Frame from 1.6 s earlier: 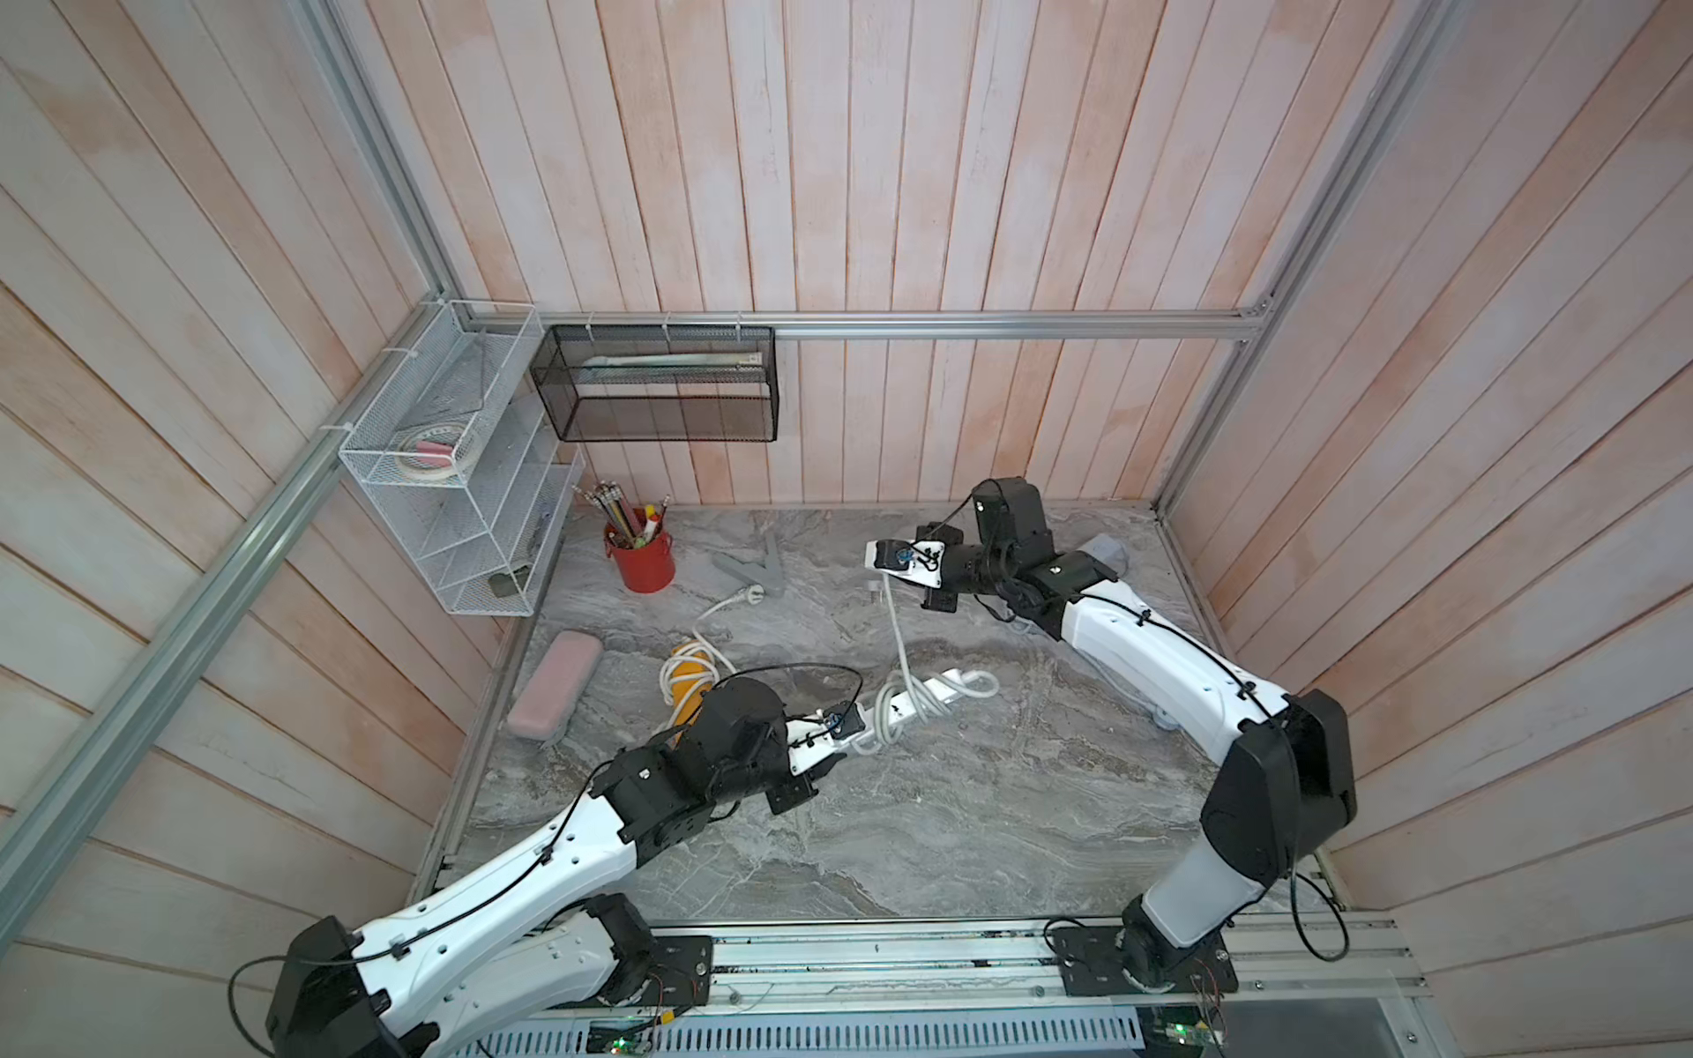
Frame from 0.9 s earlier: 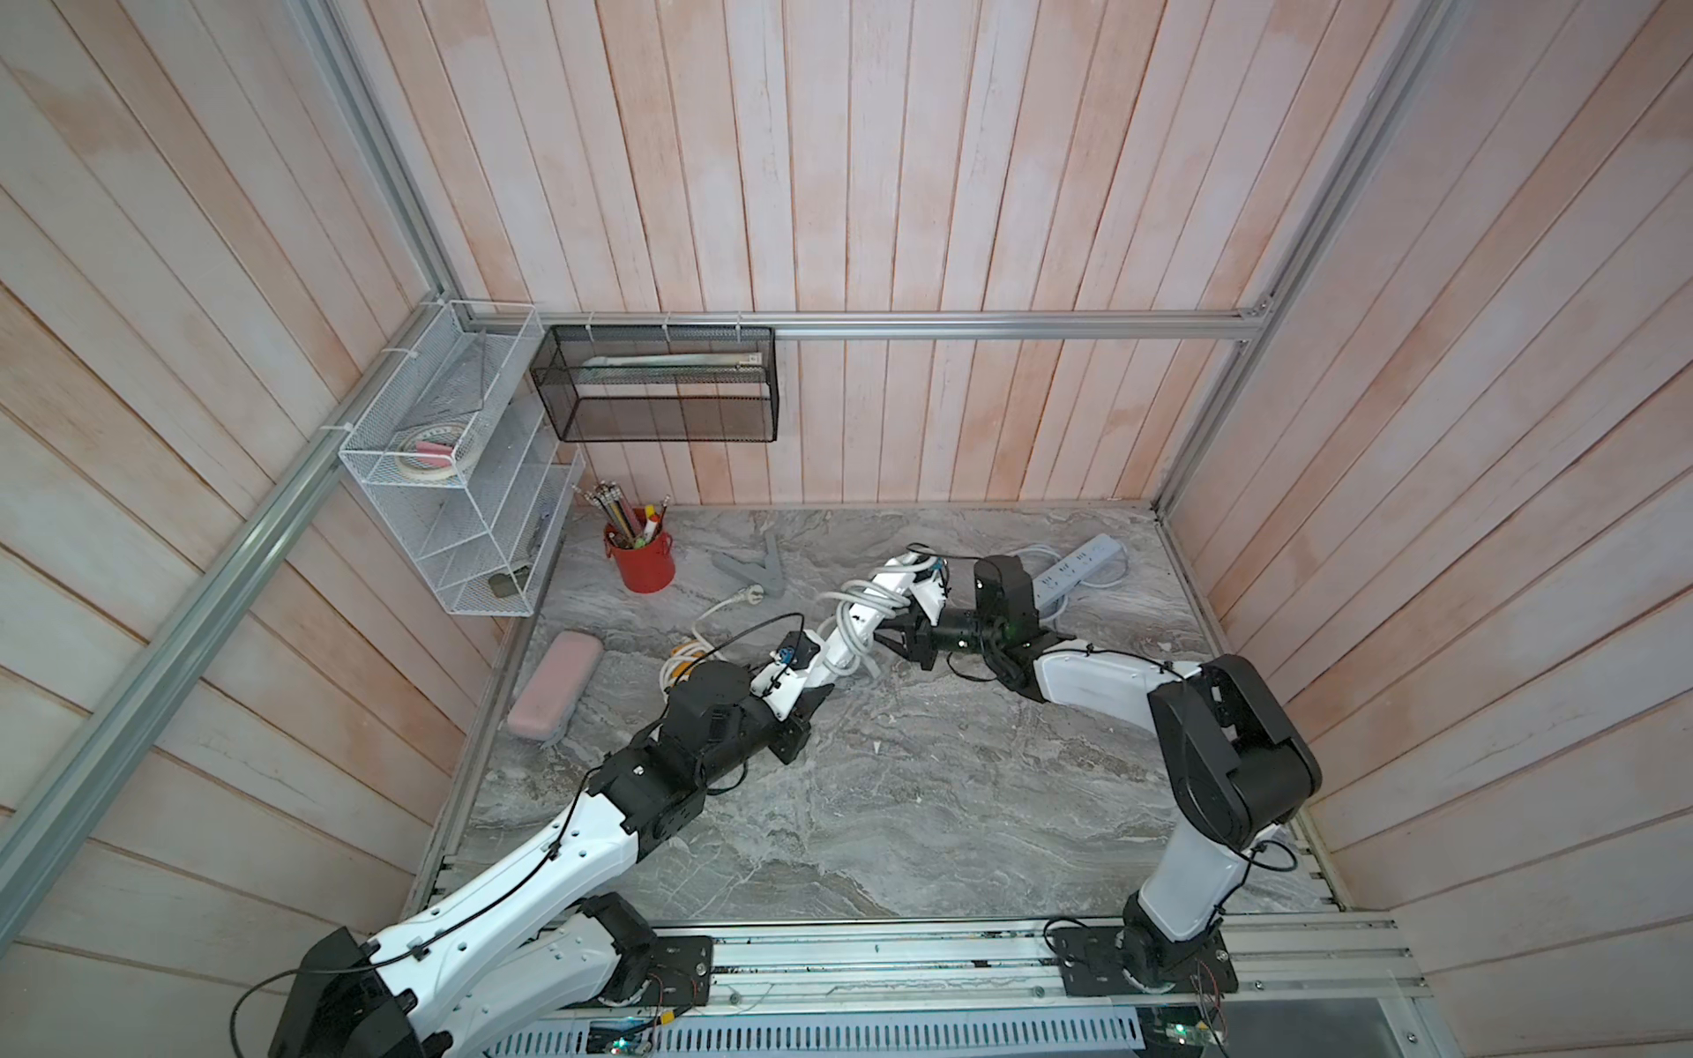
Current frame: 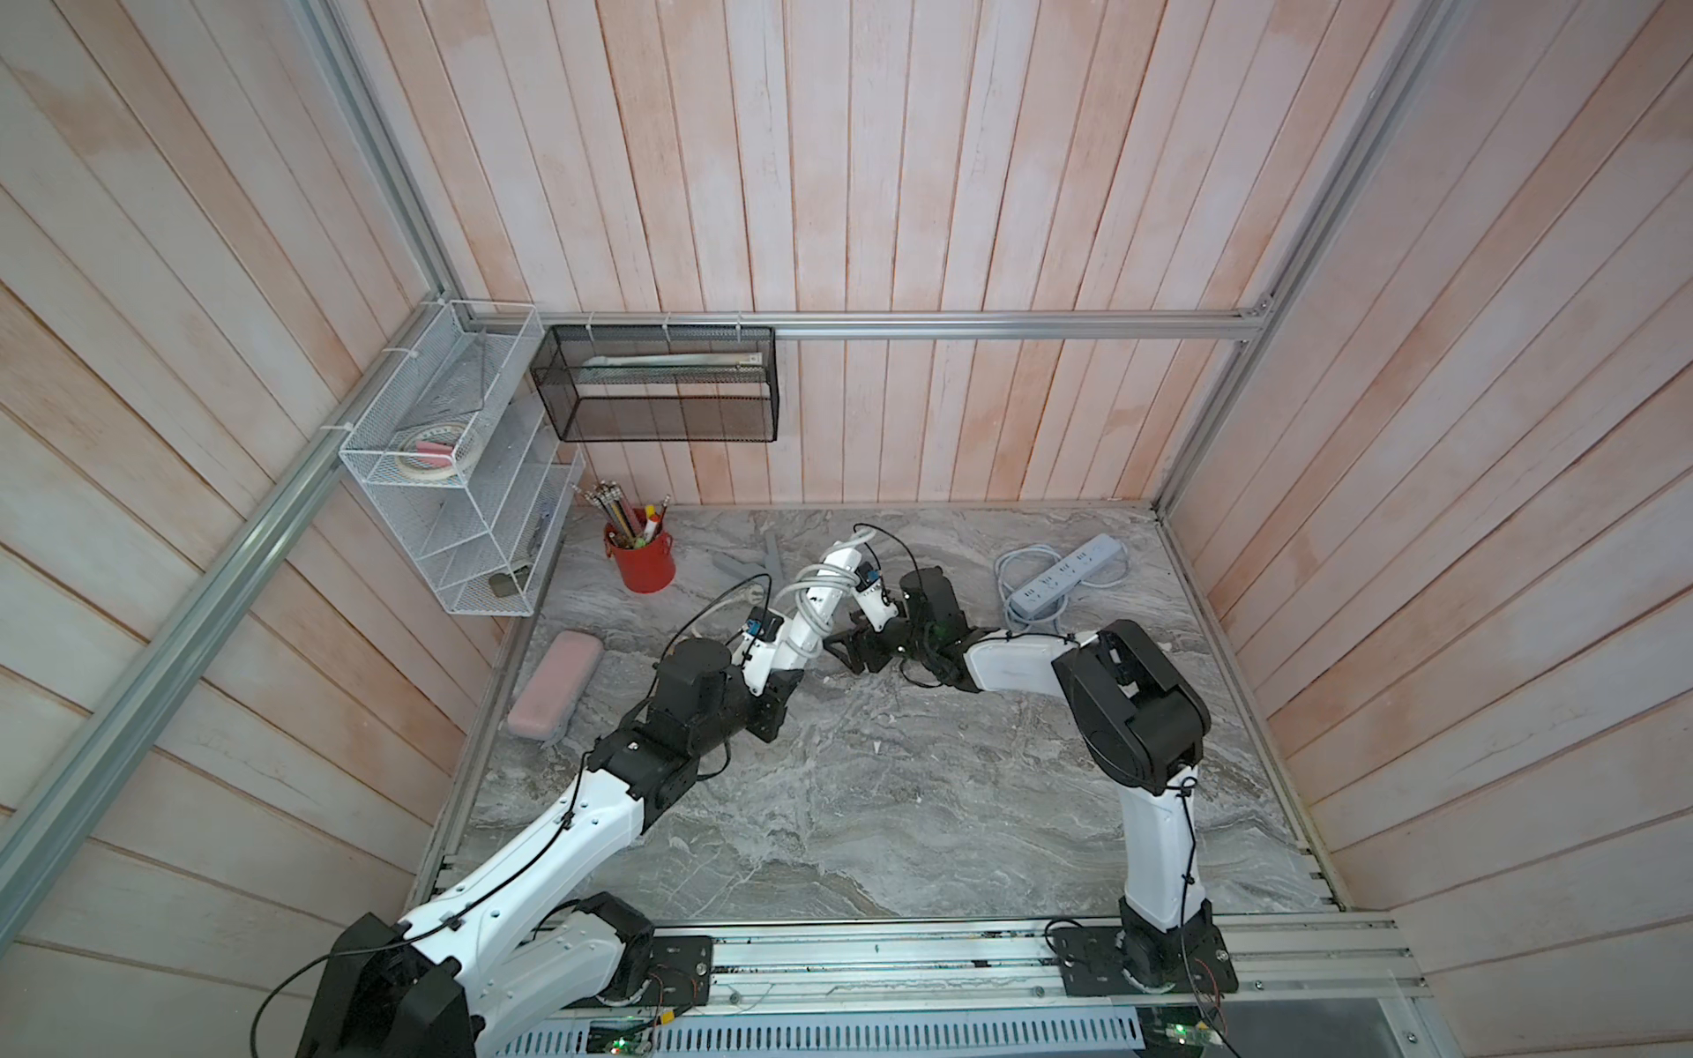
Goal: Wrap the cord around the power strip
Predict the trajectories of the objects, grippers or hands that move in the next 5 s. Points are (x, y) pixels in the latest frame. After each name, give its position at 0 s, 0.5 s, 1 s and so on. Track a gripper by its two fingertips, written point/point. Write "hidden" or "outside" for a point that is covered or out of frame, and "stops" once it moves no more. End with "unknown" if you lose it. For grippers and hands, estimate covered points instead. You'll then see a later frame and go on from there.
white power strip: (812, 611) (791, 606) (769, 601) (772, 606) (809, 627) (892, 682) (889, 712) (866, 716) (827, 701) (821, 689) (815, 685)
robot's left gripper: (786, 664)/(801, 674) (780, 662)/(795, 670) (762, 655)/(777, 660) (743, 649)/(759, 651) (782, 676)/(796, 682) (858, 734)/(867, 748) (855, 752)/(864, 763) (832, 749)/(844, 752) (820, 750)/(834, 748) (815, 737)/(828, 735) (811, 730)/(823, 725)
robot's right gripper: (823, 644)/(850, 620) (816, 665)/(838, 642) (835, 668)/(840, 663) (887, 687)/(893, 680) (930, 601)/(936, 593) (896, 542)/(901, 533) (901, 623)/(906, 619) (891, 677)/(897, 678) (859, 686)/(868, 690) (845, 670)/(871, 682) (860, 658)/(892, 673)

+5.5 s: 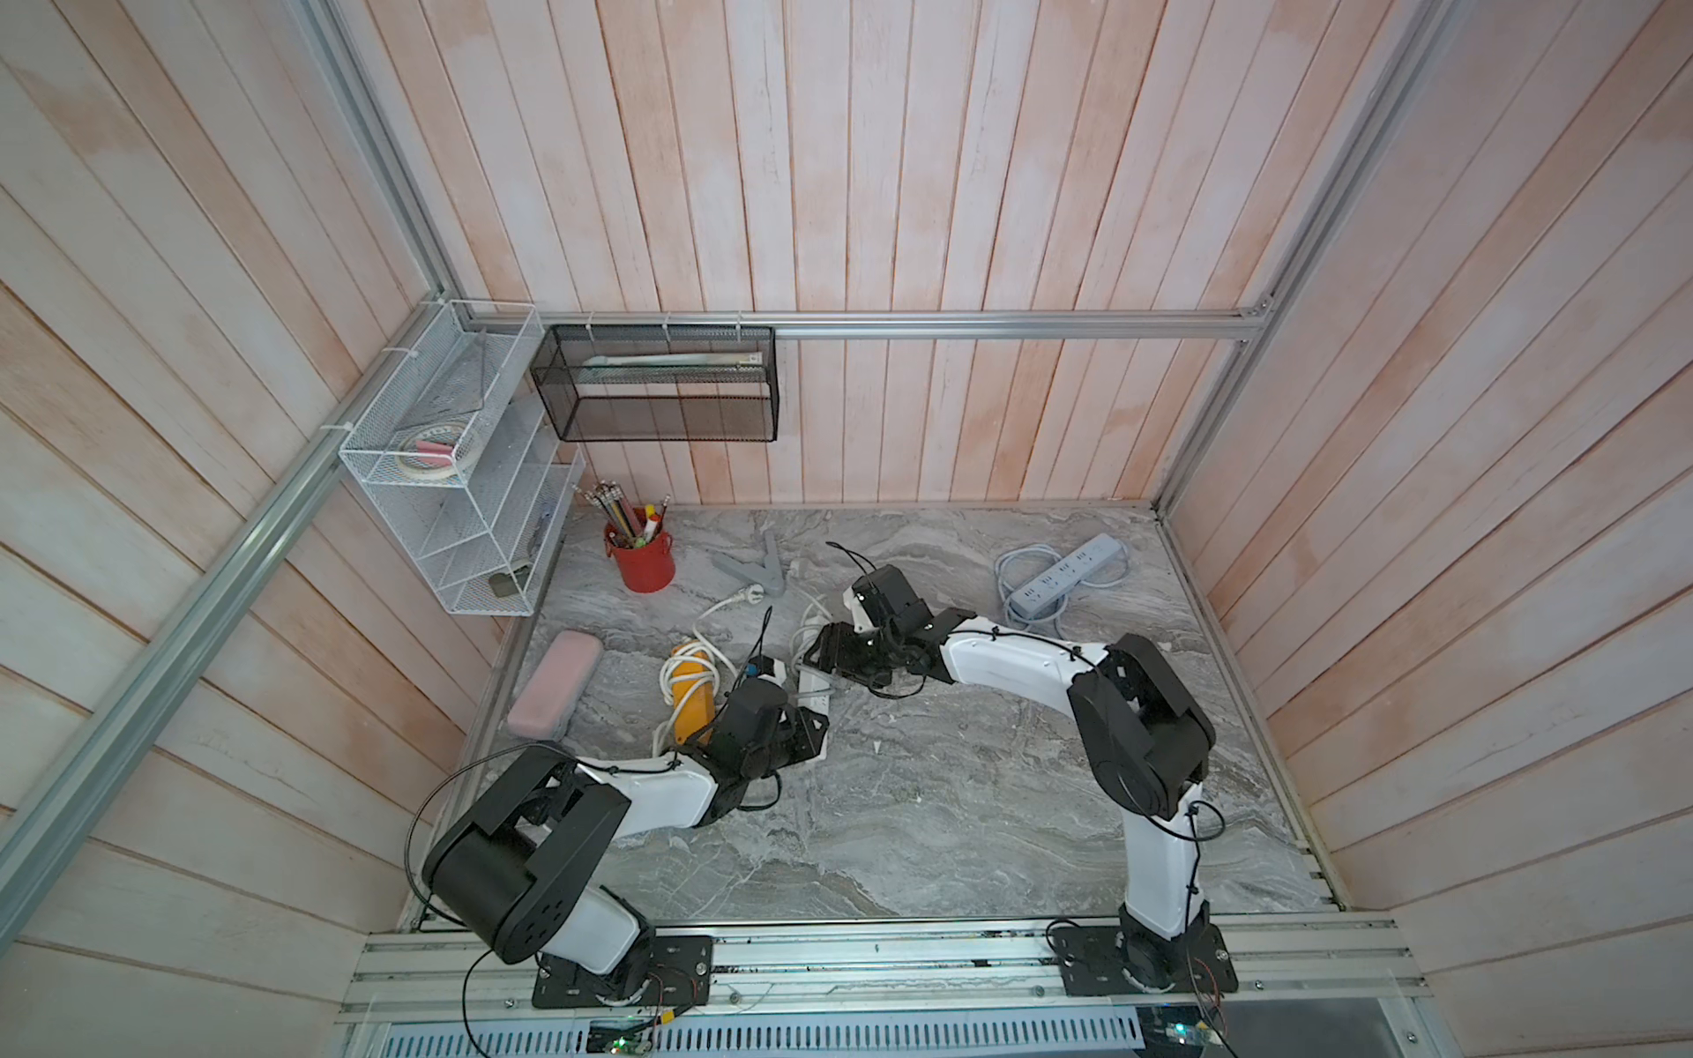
light blue power strip: (1066, 577) (1066, 577) (1066, 577) (1066, 577) (1066, 577) (1053, 573) (1031, 567) (995, 574) (937, 600) (898, 559) (881, 488)
robot's left gripper: (811, 727)/(825, 723) (775, 721)/(814, 710) (754, 667)/(801, 663) (768, 615)/(828, 627) (811, 570)/(869, 596) (822, 572)/(866, 590) (824, 580)/(864, 591) (880, 588)/(921, 597) (923, 627)/(946, 634) (900, 609)/(912, 613) (871, 524)/(886, 531)
robot's right gripper: (805, 659)/(837, 670) (802, 660)/(829, 670) (807, 651)/(842, 661) (943, 554)/(980, 570) (1089, 535)/(1124, 562) (1074, 536)/(1101, 561) (1074, 544)/(1092, 562) (988, 491)/(1009, 509) (939, 528)/(956, 547) (936, 499)/(960, 515) (967, 593)/(1019, 583)

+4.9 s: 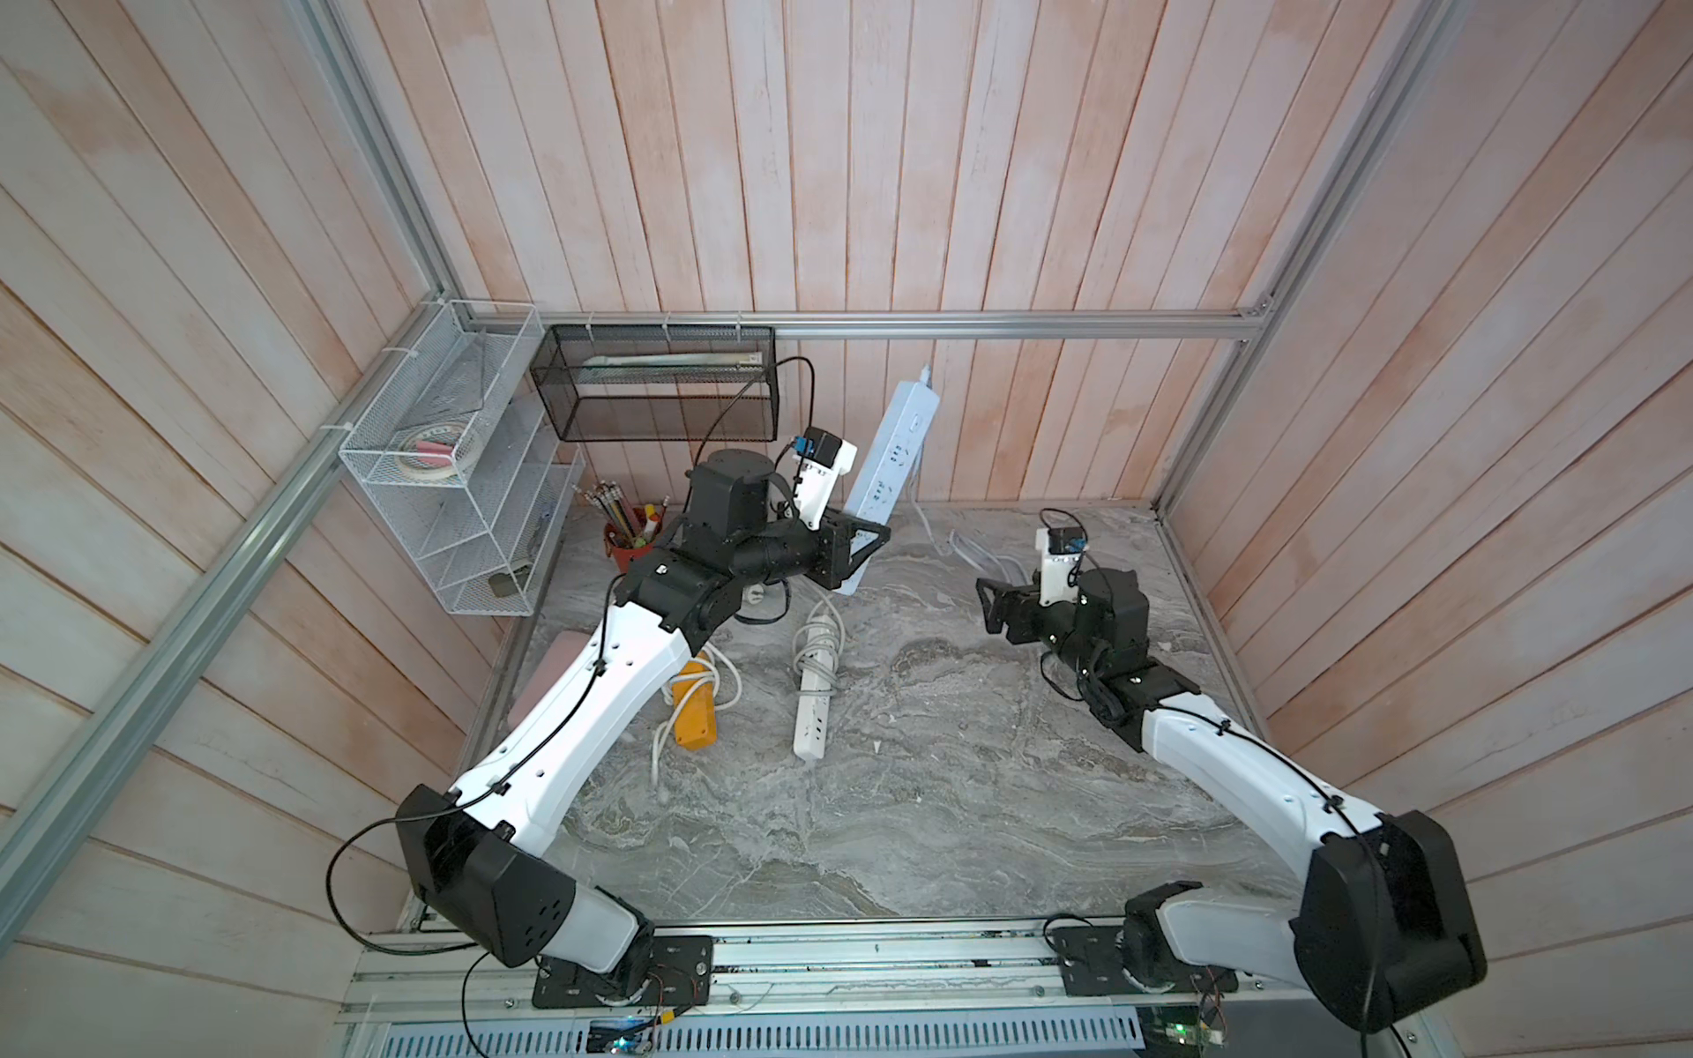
light blue power strip: (881, 487) (884, 492) (870, 489) (872, 489) (848, 506) (868, 577) (892, 603) (912, 590) (931, 577) (913, 553) (909, 548)
robot's left gripper: (872, 527)/(887, 534) (871, 532)/(886, 540) (860, 528)/(875, 535) (864, 530)/(879, 538) (832, 533)/(847, 538) (823, 619)/(831, 635) (865, 654)/(869, 674) (899, 630)/(906, 653) (905, 591)/(915, 613) (891, 578)/(903, 597) (887, 571)/(899, 589)
robot's right gripper: (980, 581)/(1032, 576) (932, 552)/(976, 536) (939, 558)/(981, 539) (906, 530)/(933, 515) (899, 605)/(901, 602) (895, 593)/(896, 590) (936, 560)/(937, 557) (936, 606)/(945, 585) (925, 574)/(946, 553) (921, 549)/(947, 536) (882, 568)/(909, 548)

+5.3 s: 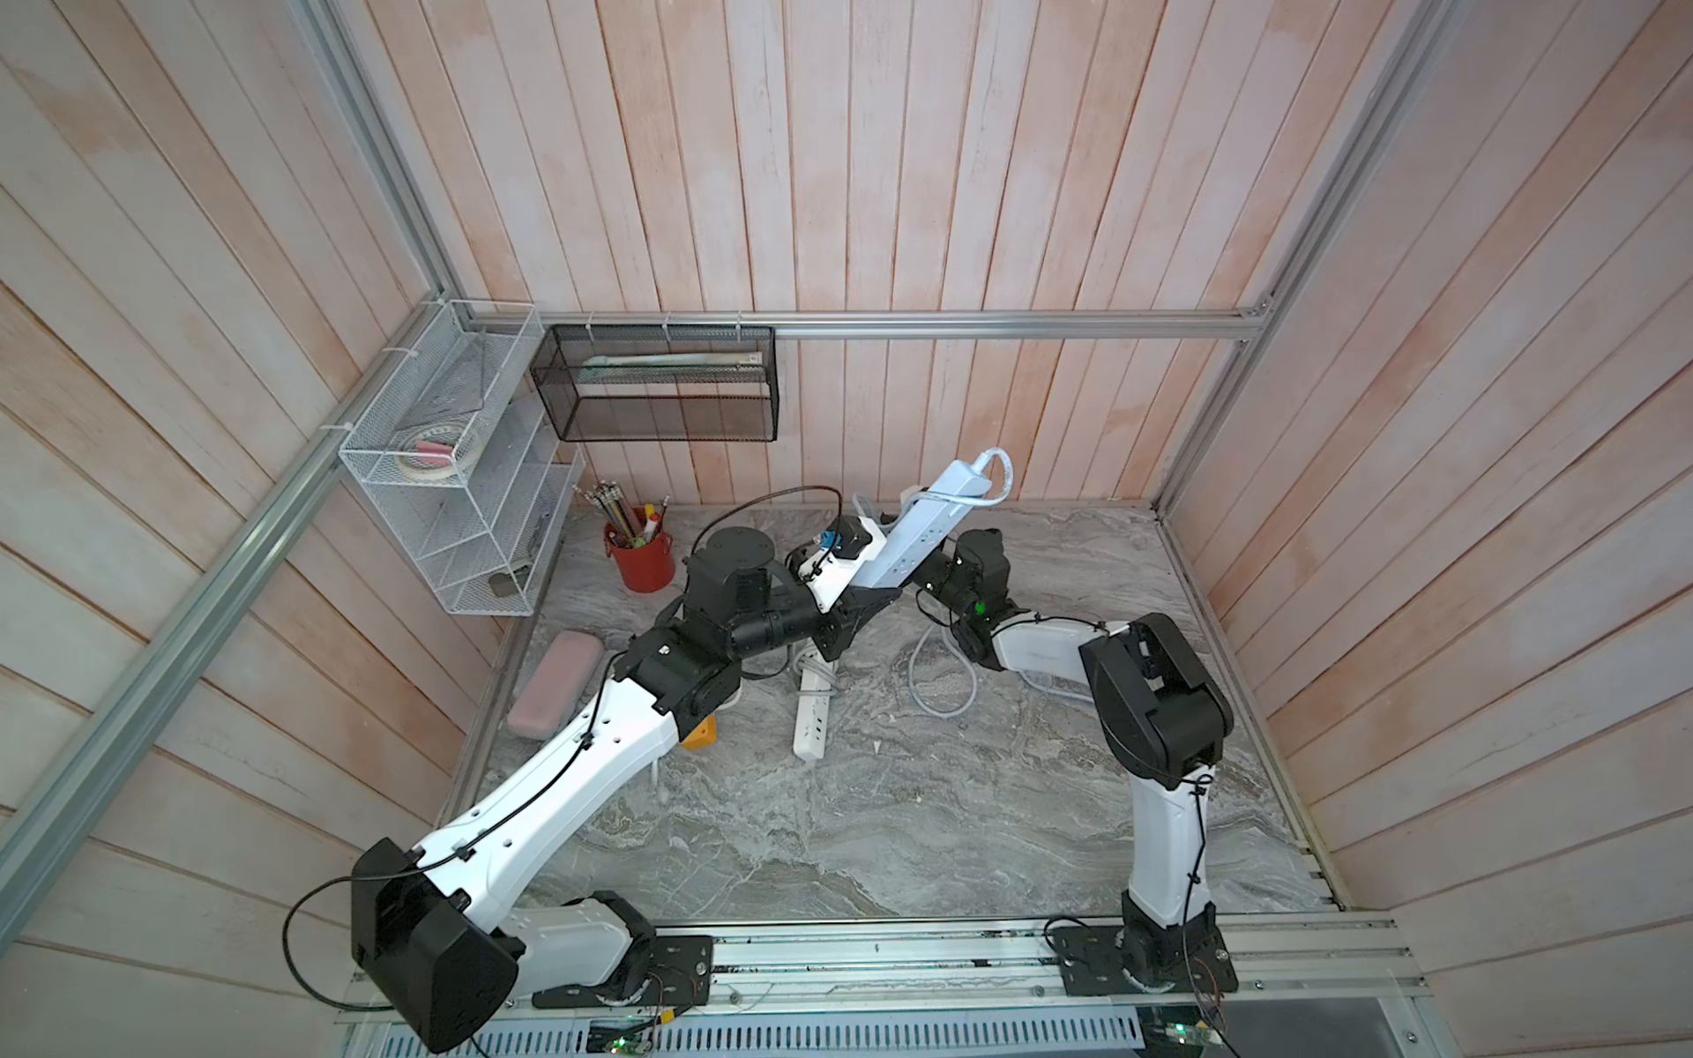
light blue power strip: (907, 545) (825, 495) (831, 553) (870, 572) (910, 591) (884, 546) (780, 507) (850, 590) (913, 644) (917, 631) (893, 588)
robot's left gripper: (885, 573)/(897, 591) (809, 535)/(823, 546) (789, 585)/(800, 598) (867, 654)/(872, 673) (885, 628)/(892, 647) (865, 585)/(875, 602) (747, 531)/(763, 535) (798, 606)/(810, 619) (903, 682)/(906, 702) (887, 653)/(894, 671) (869, 619)/(880, 635)
robot's right gripper: (856, 533)/(878, 520) (898, 583)/(901, 582) (906, 565)/(908, 562) (935, 497)/(937, 495) (906, 568)/(920, 552) (918, 589)/(935, 578) (899, 637)/(901, 635) (917, 559)/(918, 557) (919, 521)/(920, 518) (904, 577)/(916, 561) (926, 606)/(949, 593)

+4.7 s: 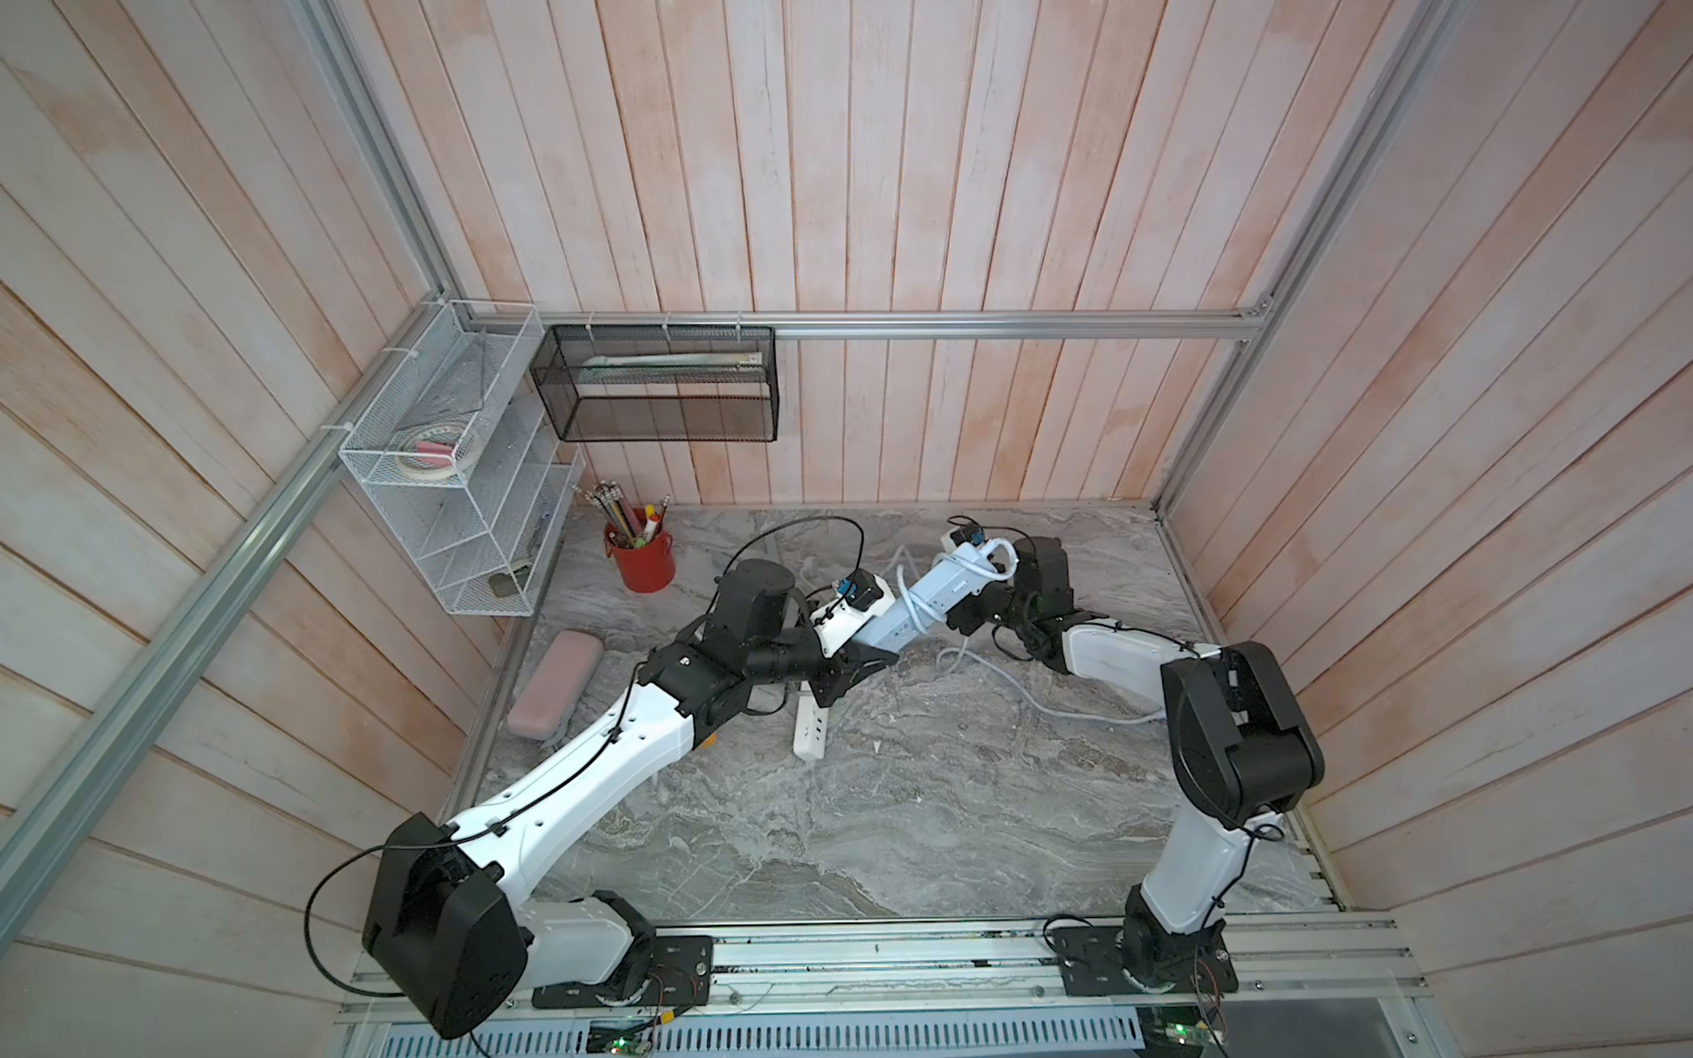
light blue power strip: (910, 614) (878, 566) (845, 544) (841, 540) (802, 532) (754, 537) (906, 637) (954, 656) (865, 538) (783, 511) (851, 569)
robot's left gripper: (886, 640)/(895, 657) (855, 606)/(867, 619) (822, 584)/(836, 595) (826, 585)/(839, 595) (786, 561)/(801, 568) (720, 556)/(736, 563) (862, 659)/(868, 675) (927, 678)/(928, 697) (853, 572)/(862, 583) (760, 555)/(775, 561) (837, 591)/(848, 603)
robot's right gripper: (920, 593)/(940, 577) (910, 618)/(928, 607) (915, 624)/(941, 611) (906, 634)/(931, 621) (916, 614)/(918, 613) (954, 583)/(957, 581) (942, 482)/(943, 479) (951, 496)/(952, 495) (908, 606)/(910, 605) (908, 618)/(910, 616) (884, 524)/(886, 522)

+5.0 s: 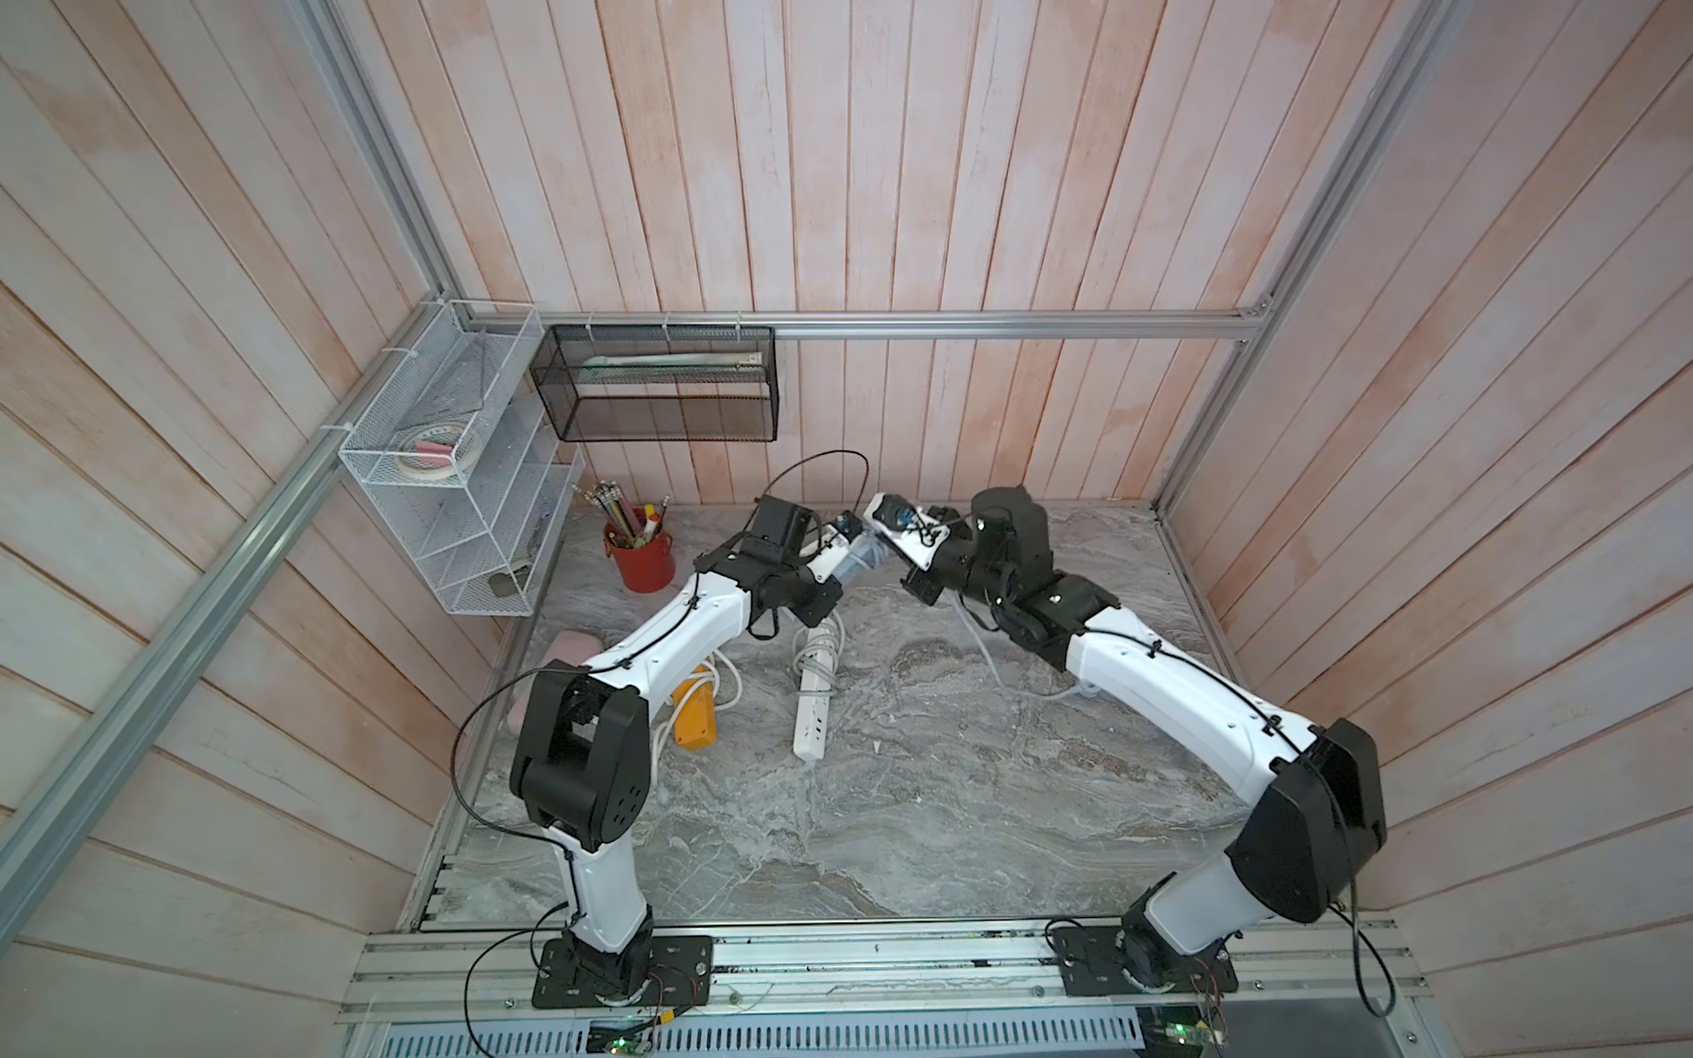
light blue power strip: (846, 566) (910, 616) (915, 616) (902, 577) (803, 512) (739, 515) (823, 589) (884, 647) (894, 641) (879, 608) (865, 579)
robot's left gripper: (827, 584)/(838, 595) (873, 644)/(879, 658) (876, 646)/(882, 661) (882, 618)/(887, 634) (775, 542)/(788, 548) (728, 549)/(742, 549) (782, 587)/(796, 597) (853, 676)/(859, 694) (864, 681)/(869, 699) (849, 632)/(859, 647) (842, 613)/(853, 626)
robot's right gripper: (878, 536)/(880, 533) (910, 526)/(911, 523) (922, 525)/(928, 517) (923, 548)/(938, 540) (900, 582)/(901, 582) (873, 645)/(874, 643) (864, 581)/(865, 579) (891, 526)/(892, 525) (883, 595)/(895, 581) (873, 584)/(889, 574) (862, 647)/(882, 625)

